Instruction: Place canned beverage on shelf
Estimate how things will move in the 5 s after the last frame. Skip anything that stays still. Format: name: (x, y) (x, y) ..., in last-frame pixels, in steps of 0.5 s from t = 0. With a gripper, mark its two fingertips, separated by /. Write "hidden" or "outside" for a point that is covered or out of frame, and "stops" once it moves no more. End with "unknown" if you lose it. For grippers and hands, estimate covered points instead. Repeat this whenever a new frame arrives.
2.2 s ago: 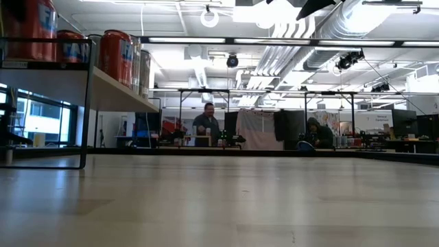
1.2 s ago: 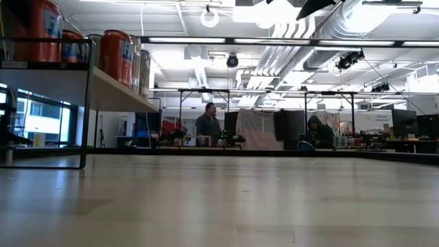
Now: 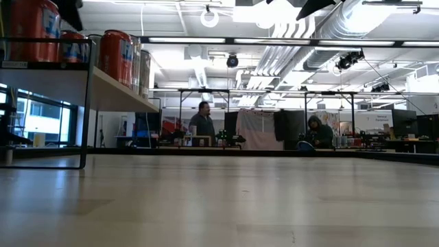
orange Fanta can: (34, 30) (34, 30) (18, 29) (18, 29) (19, 29) (19, 29) (19, 29) (20, 29) (25, 32) stops
robot's left gripper: (78, 22)/outside (84, 23)/(68, 2) (68, 25)/(54, 8) (68, 2)/outside outside outside outside outside outside outside outside

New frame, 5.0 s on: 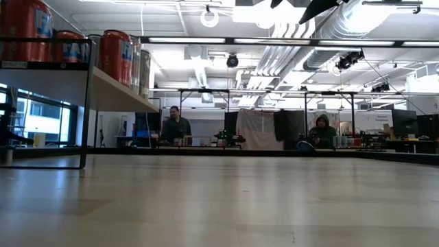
robot's left gripper: outside outside (93, 6)/outside outside outside outside outside outside outside outside outside
robot's right gripper: (273, 9)/(298, 23) (274, 10)/(299, 24) (274, 11)/(299, 25) (276, 12)/(301, 26) (269, 5)/(293, 21) outside/(271, 6) outside/(268, 15) stops

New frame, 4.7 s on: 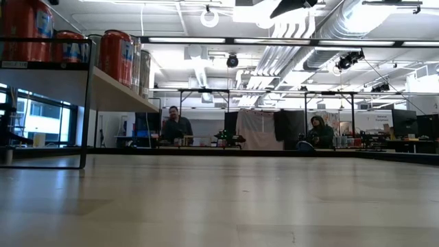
robot's right gripper: outside/(268, 18) (249, 1)/(269, 19) (259, 14)/(278, 28) (258, 21)/(275, 28) (253, 12)/(270, 20) outside outside outside stops

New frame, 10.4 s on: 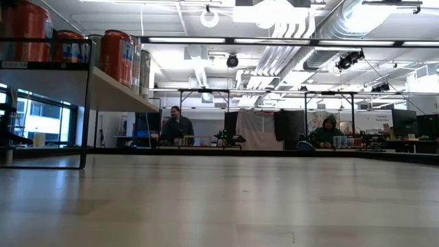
robot's right gripper: outside outside outside outside outside outside outside/(262, 4) (258, 1)/(266, 5) outside outside outside

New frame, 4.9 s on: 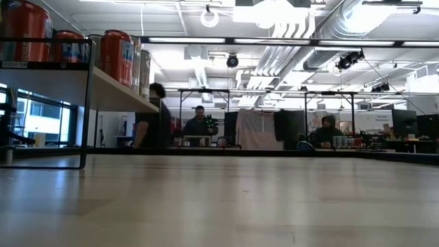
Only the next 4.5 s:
robot's left gripper: outside outside outside outside (52, 2)/outside outside outside (4, 8)/outside (20, 27)/outside (19, 24)/outside

